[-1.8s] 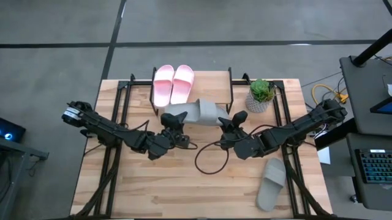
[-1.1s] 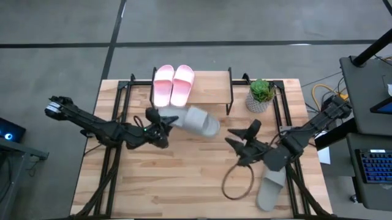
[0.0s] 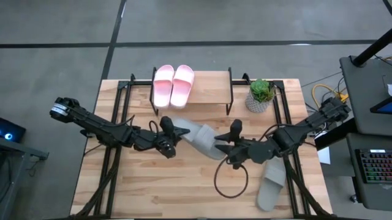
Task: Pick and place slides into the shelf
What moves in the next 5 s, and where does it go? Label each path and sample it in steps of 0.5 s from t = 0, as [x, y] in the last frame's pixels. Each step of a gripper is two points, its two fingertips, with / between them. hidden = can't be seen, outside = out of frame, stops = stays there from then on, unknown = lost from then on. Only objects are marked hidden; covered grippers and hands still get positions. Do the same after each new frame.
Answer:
gray slide sandal: [200, 138] [201, 140] [199, 136] [203, 118] [211, 100] [219, 82] [217, 79] [218, 83] [218, 86] stops
robot's left gripper: [189, 131]/[189, 132] [191, 132]/[190, 134] [189, 129]/[189, 132] [172, 113]/[175, 124] [159, 106]/[163, 116] [154, 104]/[159, 113] [152, 101]/[157, 110] stops
robot's right gripper: [215, 145]/[215, 138] [212, 143]/[211, 136] [209, 133]/[209, 133] [212, 119]/[212, 119] [218, 96]/[218, 96] [224, 83]/[224, 83] [220, 81]/[220, 81] [221, 84]/[221, 84] [222, 87]/[222, 87] [222, 89]/[222, 89] [220, 90]/[221, 87]

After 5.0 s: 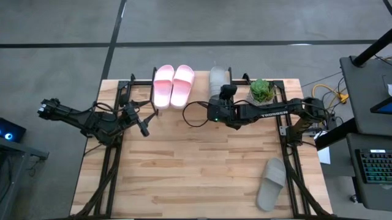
robot's right gripper: [220, 90]/[221, 87] [223, 94]/[225, 88] [218, 98]/[220, 92] [218, 104]/[219, 96] [218, 104]/[219, 101] [220, 97]/[220, 97] [221, 94]/[221, 94] [221, 97]/[221, 96] [220, 102]/[222, 95] [220, 105]/[222, 97] [218, 106]/[221, 97]

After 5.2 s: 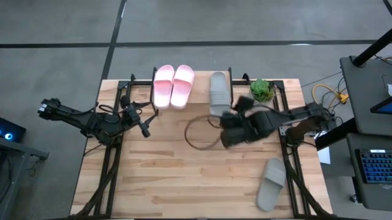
gray slide sandal: [271, 184] [271, 184] [271, 184] [271, 184] [271, 184] [271, 184] [269, 183] [246, 185] [240, 189] [233, 193] [227, 197]
robot's left gripper: [152, 102]/[158, 112] [156, 105]/[161, 114] [165, 116]/[169, 125] [170, 120]/[174, 130] [171, 120]/[175, 129] [171, 122]/[175, 131] [171, 122]/[175, 132] [176, 127]/[178, 138] [187, 153]/[183, 164] [204, 156]/[201, 167] [209, 165]/[205, 176]
robot's right gripper: [226, 116]/[230, 107] [244, 163]/[246, 153] [262, 189]/[265, 179] [270, 194]/[274, 186] [265, 191]/[268, 183] [272, 179]/[274, 172] [274, 172]/[275, 170] [249, 170]/[249, 170] [242, 170]/[242, 170] [239, 171]/[239, 171] [231, 184]/[231, 184]

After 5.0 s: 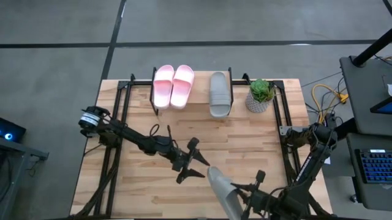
gray slide sandal: [227, 197] [224, 197] [220, 195] [219, 194] [219, 184] [217, 160] [216, 146] [217, 151] [218, 159] [223, 160] [231, 157]
robot's left gripper: [209, 165]/[205, 176] [209, 167]/[204, 177] [209, 167]/[204, 178] [207, 171]/[204, 176] [205, 168]/[205, 169] [198, 145]/[198, 146] [197, 146]/[197, 147] [197, 150]/[197, 151] [197, 157]/[197, 158] [198, 156]/[197, 159] [191, 156]/[190, 162]
robot's right gripper: [231, 184]/[231, 184] [226, 182]/[226, 182] [222, 178]/[222, 178] [220, 176]/[220, 176] [223, 177]/[223, 175] [236, 183]/[236, 181] [230, 184]/[231, 174] [235, 174]/[236, 164] [236, 172]/[237, 163] [236, 170]/[236, 168] [247, 165]/[248, 163]

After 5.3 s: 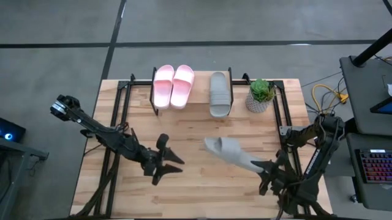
gray slide sandal: [236, 155] [234, 157] [224, 182] [219, 195] [219, 179] [217, 165] [217, 161] [218, 157] [218, 156] [218, 154] [215, 146]
robot's left gripper: [184, 163]/[182, 169] [183, 163]/[182, 170] [184, 161]/[182, 168] [182, 167]/[180, 174] [182, 167]/[181, 173] [189, 161]/[188, 167] [189, 159]/[187, 168] [188, 156]/[185, 167] [195, 156]/[193, 167] [199, 158]/[199, 160] [197, 148]/[197, 149]
robot's right gripper: [250, 165]/[251, 163] [248, 163]/[248, 162] [241, 191]/[241, 189] [231, 189]/[231, 188] [236, 170]/[236, 169] [235, 163]/[235, 161] [234, 159]/[234, 158] [235, 157]/[235, 156] [235, 158]/[235, 157] [235, 158]/[235, 157] [235, 152]/[237, 144]

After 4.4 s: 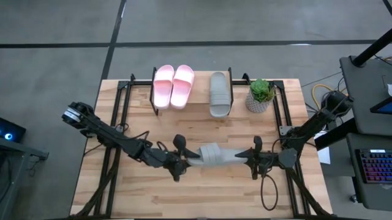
gray slide sandal: [218, 156] [215, 148] [203, 120] [190, 99] [192, 95] [196, 94] [198, 94] stops
robot's left gripper: [199, 157]/[198, 162] [198, 151]/[198, 152] [190, 129]/[190, 129] [183, 114]/[183, 114] [188, 109]/[188, 109] [194, 109]/[194, 109] [194, 108]/[194, 108] [196, 108]/[197, 110] [198, 108]/[201, 113] [199, 109]/[201, 117] [199, 110]/[202, 118]
robot's right gripper: [235, 158]/[235, 157] [235, 155]/[236, 148] [236, 144]/[240, 137] stops

